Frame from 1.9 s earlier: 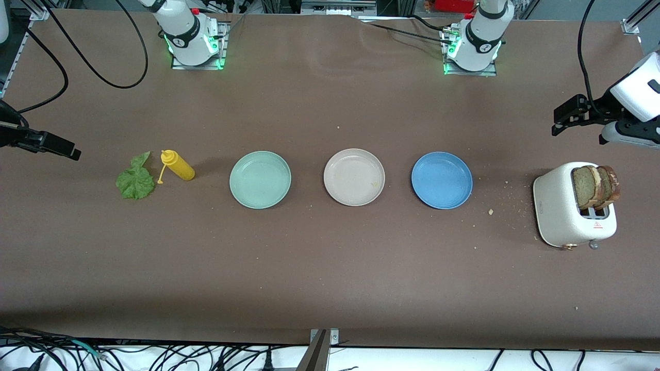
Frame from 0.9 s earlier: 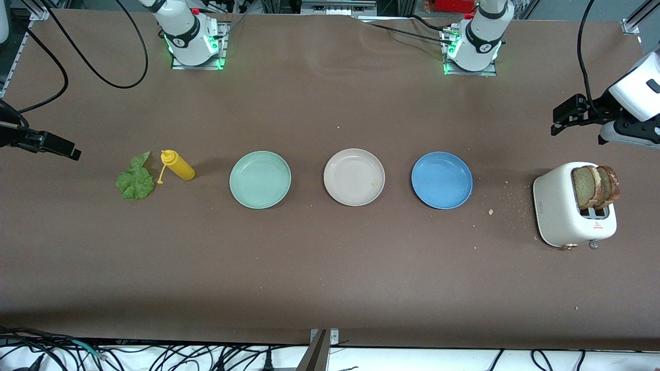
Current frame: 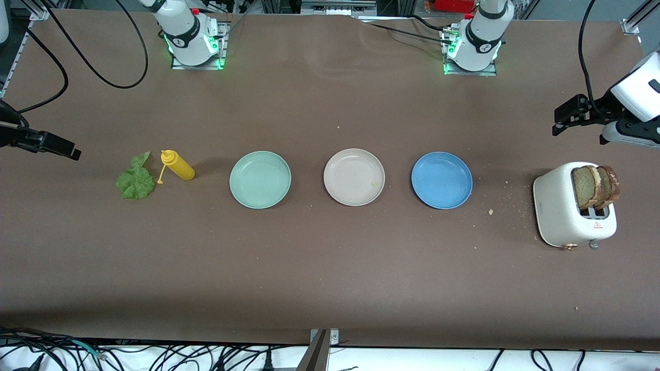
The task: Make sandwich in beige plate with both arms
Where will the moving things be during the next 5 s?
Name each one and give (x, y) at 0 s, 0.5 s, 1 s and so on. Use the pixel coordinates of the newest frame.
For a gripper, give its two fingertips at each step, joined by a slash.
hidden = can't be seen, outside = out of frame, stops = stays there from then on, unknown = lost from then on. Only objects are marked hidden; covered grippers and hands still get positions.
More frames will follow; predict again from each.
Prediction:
robot's left gripper: (555, 131)/(599, 140) (556, 131)/(599, 140) (556, 131)/(599, 140) (556, 131)/(599, 140) (556, 132)/(599, 140) (557, 130)/(601, 139) (558, 129)/(602, 137) (555, 128)/(599, 137) (556, 128)/(599, 137) (557, 129)/(601, 137) (570, 147)/(612, 152)

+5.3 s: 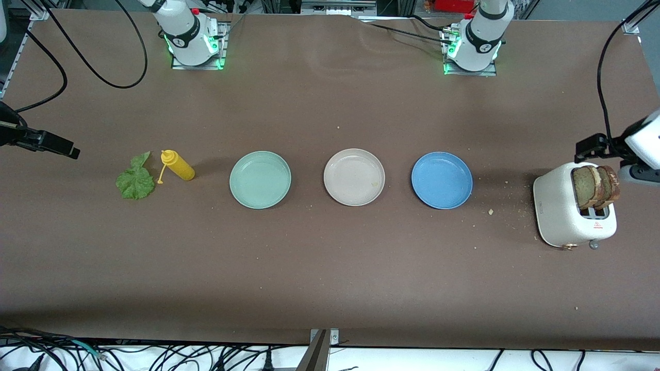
bread slice: (584, 188) (584, 188) (584, 188) (584, 188) (585, 187) (584, 179) (513, 169) (412, 159) (364, 159) (359, 167) (354, 175)
robot's left gripper: (578, 159)/(620, 166) (576, 181)/(613, 188) (571, 181)/(606, 188) (574, 180)/(602, 185) (593, 183)/(598, 184) (609, 173)/(613, 174) (526, 165)/(529, 167) (416, 159)/(418, 161) (363, 158)/(365, 160) (356, 167)/(358, 168) (364, 174)/(374, 184)
robot's right gripper: (38, 147)/(76, 155) (38, 147)/(75, 154) (38, 147)/(75, 154) (38, 147)/(75, 154) (38, 147)/(75, 154) (38, 147)/(75, 154) (38, 147)/(75, 154) (38, 147)/(75, 154) (37, 147)/(74, 154) (43, 152)/(78, 161) (53, 156)/(88, 160)

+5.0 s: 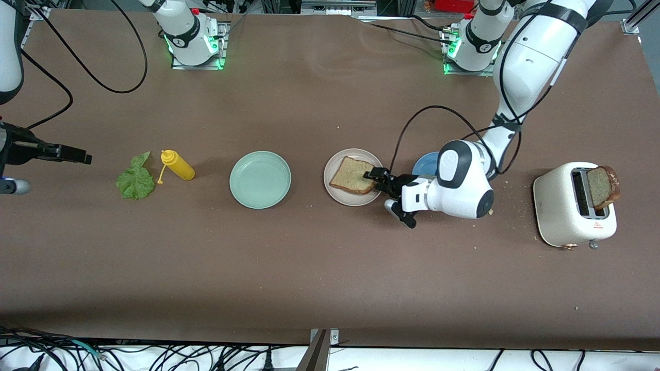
yellow mustard bottle: (178, 165) (178, 165) (178, 165) (178, 165) (178, 165) (178, 165) (178, 165) (178, 165) (175, 176) (185, 191) (206, 204)
robot's left gripper: (365, 174)/(375, 184) (402, 186)/(419, 206) (451, 188)/(481, 206) (513, 167)/(553, 176) (537, 144)/(578, 149) (532, 142)/(573, 146) stops
robot's right gripper: (53, 156)/(88, 160) (71, 158)/(95, 141) (107, 159)/(116, 132) (137, 164)/(141, 136) (155, 174)/(158, 146) (165, 180)/(169, 153) (175, 178)/(178, 152) (183, 179)/(185, 156) (184, 178)/(185, 171) (183, 198)/(184, 194) (204, 206)/(206, 202)

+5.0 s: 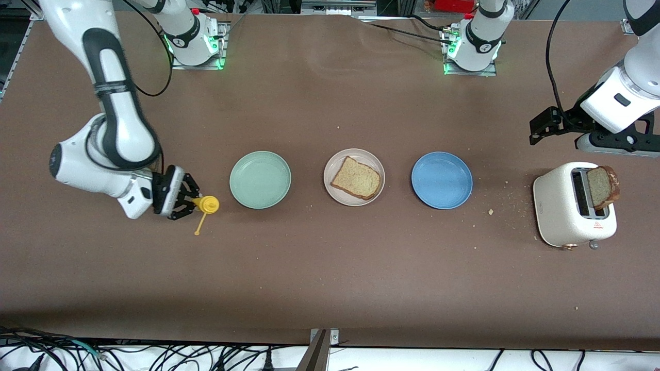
yellow mustard bottle: (206, 204) (247, 199) (279, 186) (295, 176) (305, 171) (291, 175) (255, 190) (209, 199) (176, 195) (175, 174) (177, 160)
robot's right gripper: (205, 206)/(206, 202) (234, 202)/(235, 198) (267, 187)/(268, 183) (285, 175)/(287, 173) (294, 173)/(294, 170) (293, 171)/(293, 168) (255, 187)/(257, 184) (187, 200)/(189, 195) (175, 196)/(176, 192) (185, 176)/(185, 172) (183, 161)/(183, 157)

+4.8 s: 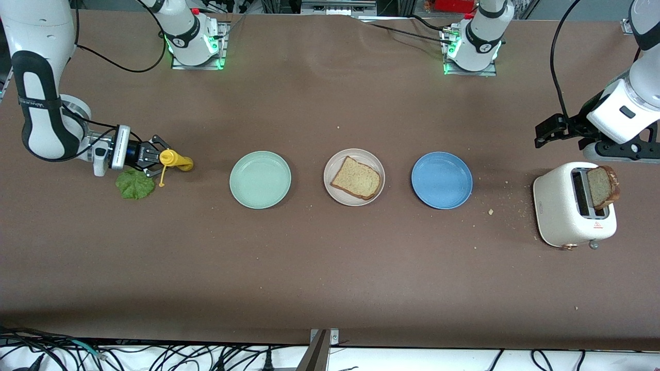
robot's right gripper: (184, 163)/(185, 160) (186, 162)/(187, 158) (190, 165)/(191, 162) (186, 174)/(190, 156) (159, 174)/(164, 149) (117, 180)/(122, 153) (105, 187)/(112, 158) (93, 188)/(112, 170) (99, 185)/(125, 180) (117, 185)/(143, 182) (122, 180)/(146, 177)

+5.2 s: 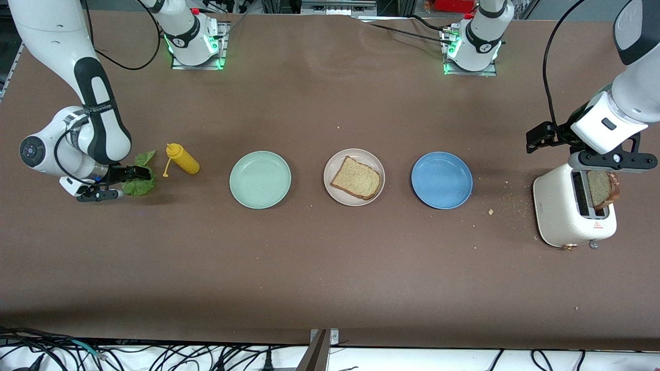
green lettuce leaf: (139, 176) (139, 172) (140, 174) (125, 163) (127, 145) (205, 159) (280, 179) (339, 191) (358, 186) (360, 181) (361, 176)
robot's right gripper: (124, 179)/(148, 177) (134, 179)/(141, 178) (130, 181)/(132, 181) (112, 167)/(115, 167) (115, 148)/(117, 149) (187, 158)/(188, 159) (269, 177)/(270, 178) (326, 187)/(327, 188) (342, 177)/(343, 179) (344, 176)/(344, 178) (344, 172)/(347, 179)

